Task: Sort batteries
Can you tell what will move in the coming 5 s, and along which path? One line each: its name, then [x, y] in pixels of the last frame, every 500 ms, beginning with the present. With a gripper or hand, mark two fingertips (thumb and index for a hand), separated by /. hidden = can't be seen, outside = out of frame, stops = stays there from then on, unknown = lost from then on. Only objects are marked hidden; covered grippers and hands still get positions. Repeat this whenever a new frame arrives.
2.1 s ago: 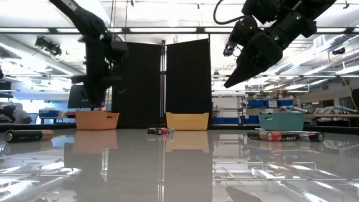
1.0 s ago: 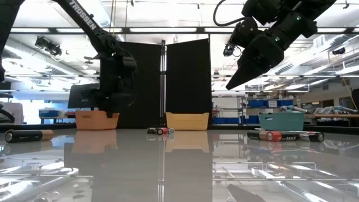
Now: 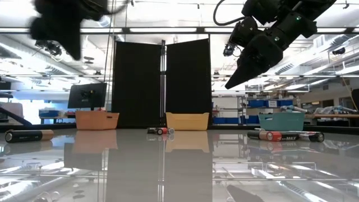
small silver battery: [260, 130] [260, 130] [260, 130] [260, 130] [260, 130] [259, 127] [259, 98] [270, 114] hidden hidden hidden
robot's left gripper: [84, 68]/[84, 68] [39, 97]/[42, 96] [106, 90]/[109, 89] [168, 94]/[168, 94] [166, 96]/[166, 96] [152, 85]/[152, 85] [147, 82]/[147, 82] [148, 82]/[148, 82] [147, 83]/[147, 82] [139, 80]/[139, 80] [83, 80]/[83, 80]
robot's right gripper: [227, 87]/[227, 87] [230, 92]/[230, 92] [256, 117]/[261, 117] [256, 120]/[263, 120] [255, 135]/[261, 135] [255, 127]/[257, 127] [257, 99]/[259, 98] [270, 115]/[272, 114] [268, 125]/[272, 124] [267, 108]/[269, 107] [236, 94]/[236, 94]

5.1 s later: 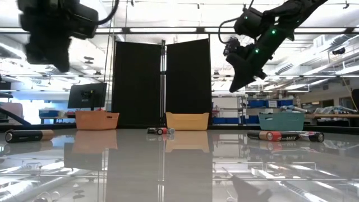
black and copper battery: [29, 136] [29, 136] [29, 136] [30, 136] [70, 126] [137, 106] [163, 99] [179, 106] [184, 114] hidden hidden
hand on the left: outside outside outside outside outside outside outside [140, 6]/[100, 27] [160, 19]/[103, 66] [166, 31]/[81, 96] [169, 33]/[76, 94]
robot's left gripper: [71, 79]/[71, 79] [36, 114]/[43, 110] [32, 144]/[51, 138] [38, 152]/[44, 152] [84, 132]/[86, 132] [146, 113]/[147, 113] [169, 94]/[170, 94] [186, 101]/[186, 101] [185, 119]/[185, 119] [177, 124]/[176, 124] [174, 125]/[173, 125]
robot's right gripper: [231, 91]/[232, 91] [226, 88]/[227, 88] [228, 88]/[228, 88] [229, 89]/[229, 89] [219, 89]/[219, 89] [221, 98]/[221, 98] [220, 95]/[220, 95] [221, 95]/[221, 95] [216, 86]/[216, 86] stops

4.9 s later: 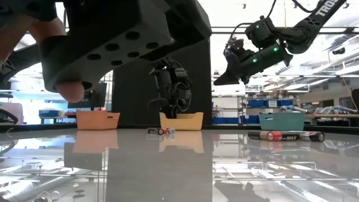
hand on the left: [168, 34]/[73, 97] [171, 28]/[89, 86] [167, 18]/[75, 70] outside outside [81, 8]/[65, 25] outside outside outside outside outside
robot's left gripper: [174, 125]/[173, 125] [174, 125]/[172, 126] [174, 121]/[172, 122] [180, 106]/[180, 106] [194, 90]/[194, 90] [203, 92]/[203, 92] [191, 75]/[191, 75] [160, 77]/[160, 77] [157, 76]/[157, 76] stops
robot's right gripper: [214, 84]/[214, 84] [214, 83]/[214, 84] [212, 83]/[212, 83] [209, 80]/[209, 80] [200, 91]/[200, 91] [207, 94]/[207, 94] [205, 93]/[205, 94] [193, 87]/[193, 87] [190, 105]/[190, 105] [197, 113]/[197, 113] [199, 114]/[200, 114]

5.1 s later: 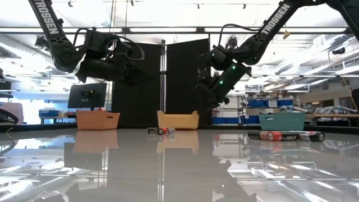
robot's left gripper: [157, 79]/[157, 79] [157, 83]/[157, 82] [156, 77]/[156, 77] [160, 85]/[161, 85] [162, 84]/[162, 84] [165, 84]/[165, 84] [164, 70]/[164, 69] [161, 69]/[161, 69] stops
robot's right gripper: [199, 113]/[199, 113] [195, 91]/[195, 91] [187, 85]/[187, 85] [190, 92]/[190, 92] [191, 95]/[191, 95] [220, 94]/[219, 95] [272, 96]/[263, 101] [285, 116]/[275, 118] [284, 122]/[275, 123] [293, 135]/[283, 134] [297, 140]/[287, 138]

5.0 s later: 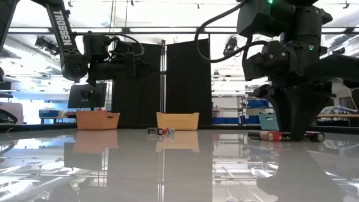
red and black MAX battery: [283, 136] [281, 136] [277, 127] [216, 96] [176, 75] [180, 60] [181, 58] [181, 56] [181, 52] [176, 43] [139, 76]
robot's left gripper: [161, 69]/[161, 68] [161, 69]/[161, 68] [161, 69]/[161, 68] [161, 66]/[161, 66] [161, 64]/[161, 64] [168, 58]/[167, 56] [181, 58]/[179, 53] [184, 51]/[183, 47] [184, 46]/[184, 44] [180, 40]/[180, 38] [144, 79]/[145, 78]
robot's right gripper: [297, 140]/[287, 138] [292, 140]/[287, 139] [290, 132]/[284, 131] [221, 101]/[219, 101] [178, 75]/[178, 76] [180, 65]/[181, 66] [179, 61]/[180, 61] [179, 60]/[180, 61] [179, 56]/[180, 57] [182, 63]/[186, 64] [195, 88]/[199, 87]

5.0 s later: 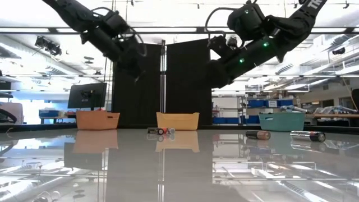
red and black MAX battery: [139, 76] [105, 107] hidden hidden hidden hidden hidden hidden hidden hidden hidden
robot's left gripper: [144, 79]/[145, 78] [110, 109]/[112, 109] [105, 125]/[107, 126] [104, 126]/[108, 126] [103, 121]/[106, 122] [125, 94]/[127, 95] [157, 82]/[155, 82] [159, 97]/[154, 97] [162, 120]/[156, 121] [167, 125]/[156, 128] [166, 133]/[155, 136]
robot's right gripper: [195, 88]/[199, 87] [196, 92]/[200, 91] [196, 92]/[200, 91] [196, 92]/[200, 91] [196, 92]/[200, 91] [196, 93]/[200, 91] [198, 95]/[201, 93] [204, 102]/[207, 99] [211, 97]/[213, 94] stops

